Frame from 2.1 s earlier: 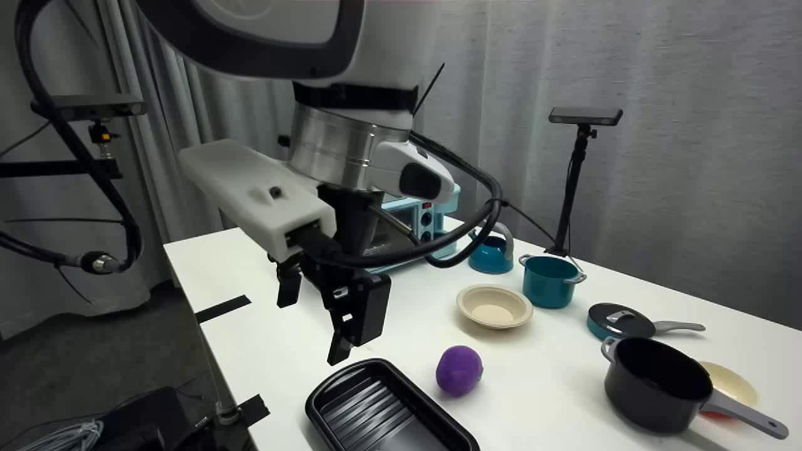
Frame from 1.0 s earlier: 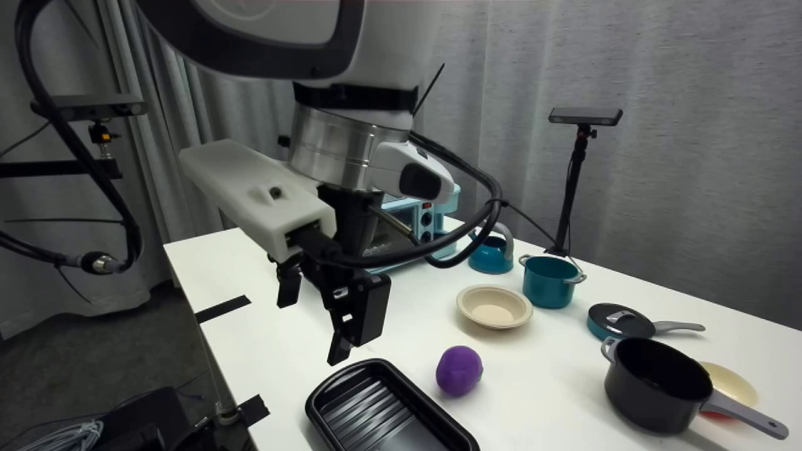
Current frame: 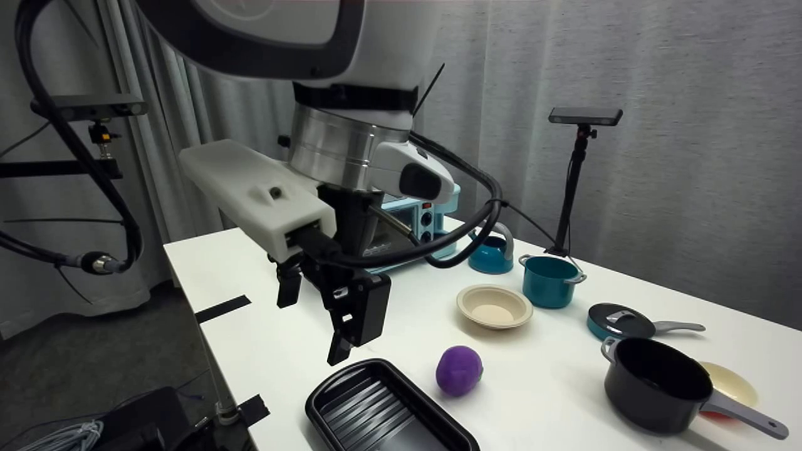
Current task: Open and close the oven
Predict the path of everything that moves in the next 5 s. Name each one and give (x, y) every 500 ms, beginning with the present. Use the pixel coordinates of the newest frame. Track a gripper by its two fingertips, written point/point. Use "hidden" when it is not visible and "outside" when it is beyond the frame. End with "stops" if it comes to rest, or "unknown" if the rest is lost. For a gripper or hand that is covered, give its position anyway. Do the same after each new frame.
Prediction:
gripper: (337, 360)/(289, 309) (337, 360)/(289, 309) (337, 360)/(289, 309) (344, 334)/(294, 293) (370, 274)/(324, 251) (404, 238)/(359, 223) (419, 223)/(376, 210) (415, 232)/(374, 218) (412, 236)/(373, 223) (436, 183)/(394, 174) (437, 171)/(395, 162)

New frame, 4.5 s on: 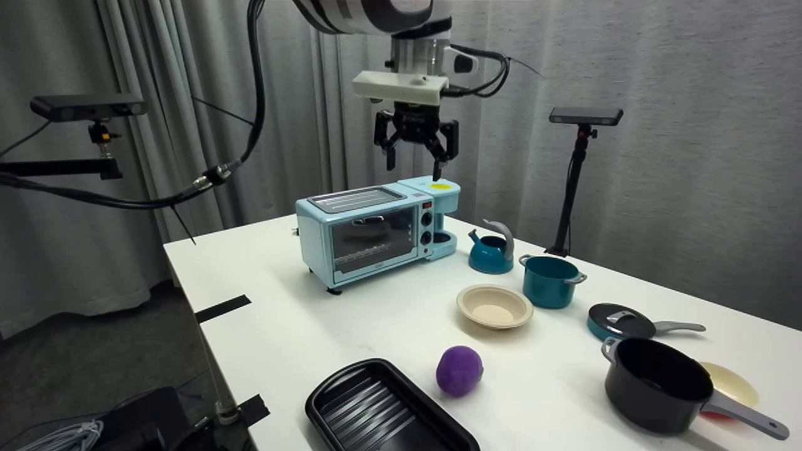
glass oven door with black handle: (373, 239) (373, 239) (373, 239) (373, 239) (373, 239) (373, 239) (373, 239) (375, 240) (378, 242) (384, 248) (387, 252)
gripper: (436, 180)/(394, 170) (437, 171)/(395, 162) (433, 179)/(392, 170) (423, 198)/(386, 189) (427, 204)/(390, 194) (418, 214)/(384, 204) (413, 219)/(379, 208) (404, 232)/(371, 222) (410, 236)/(376, 228) (422, 253)/(386, 247) (427, 261)/(390, 257)

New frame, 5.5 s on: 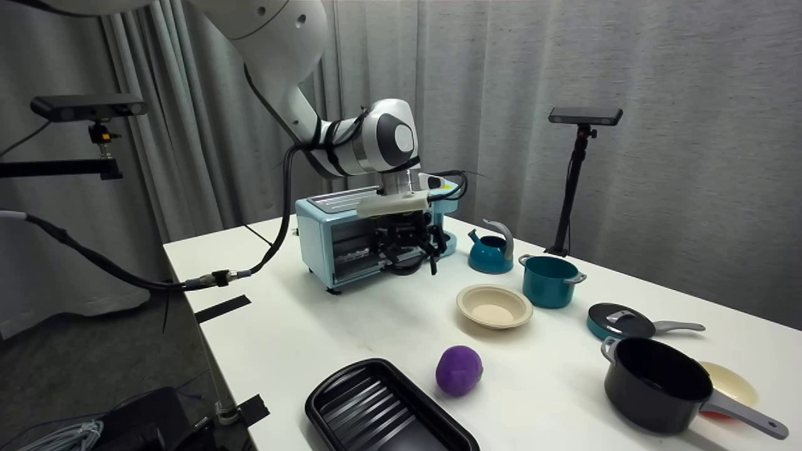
glass oven door with black handle: (392, 262) (395, 270) (396, 283) stops
gripper: (433, 273)/(395, 275) (436, 280)/(398, 288) (422, 290)/(386, 302) (422, 287)/(387, 300) (421, 274)/(386, 287) (427, 265)/(391, 276) (426, 248)/(389, 257) (429, 254)/(390, 260) (430, 283)/(390, 283) (424, 305)/(386, 301) (422, 322)/(383, 317)

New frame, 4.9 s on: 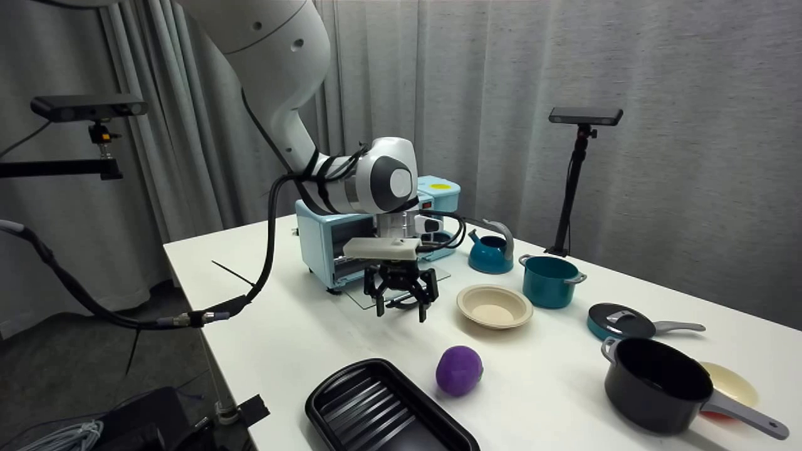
glass oven door with black handle: (396, 283) (396, 283) (396, 283) (396, 278) (395, 271) (392, 262) (386, 252) (375, 241) stops
gripper: (422, 319)/(383, 315) (423, 321)/(385, 316) (420, 324)/(383, 313) (421, 314)/(383, 303) (421, 298)/(383, 289) (419, 287)/(380, 278) (412, 267)/(374, 258) (422, 236)/(385, 229) (423, 216)/(387, 210) (407, 210)/(371, 205) (398, 209)/(363, 203)

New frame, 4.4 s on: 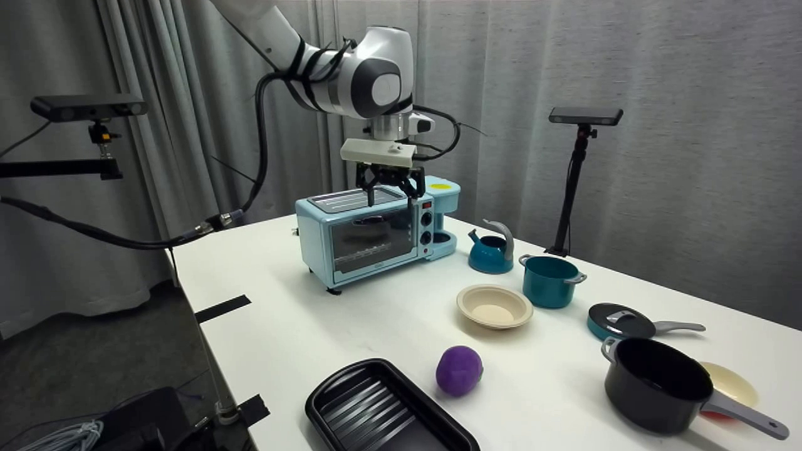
gripper: (410, 211)/(374, 205) (399, 209)/(364, 204) (399, 206)/(363, 202) (406, 209)/(370, 206) (411, 223)/(374, 220) (411, 223)/(374, 220) (410, 218)/(374, 217) (407, 216)/(371, 216) (408, 225)/(373, 226) (415, 232)/(379, 232) (417, 236)/(380, 236)

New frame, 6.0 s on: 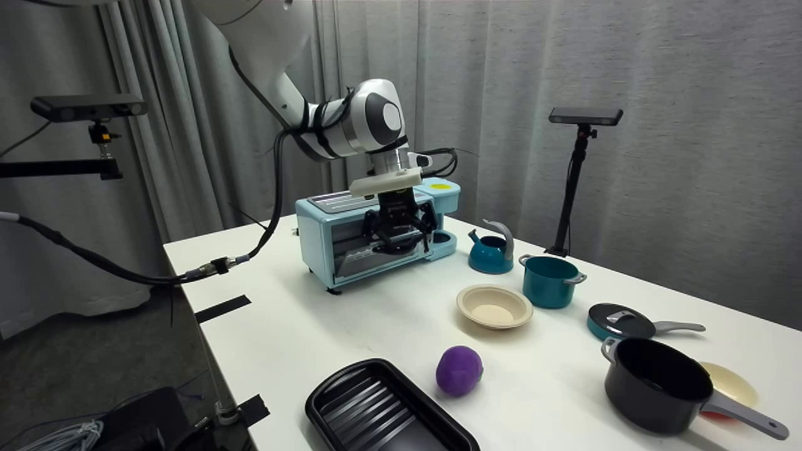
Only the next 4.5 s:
glass oven door with black handle: (387, 252) (391, 259) (395, 269) (396, 283) stops
gripper: (427, 249)/(389, 254) (434, 257)/(396, 267) (439, 271)/(402, 285) (432, 283)/(397, 299) (433, 281)/(398, 299) (420, 272)/(385, 286) (416, 259)/(381, 268) (423, 239)/(388, 247) (426, 222)/(390, 230) (414, 221)/(377, 227)

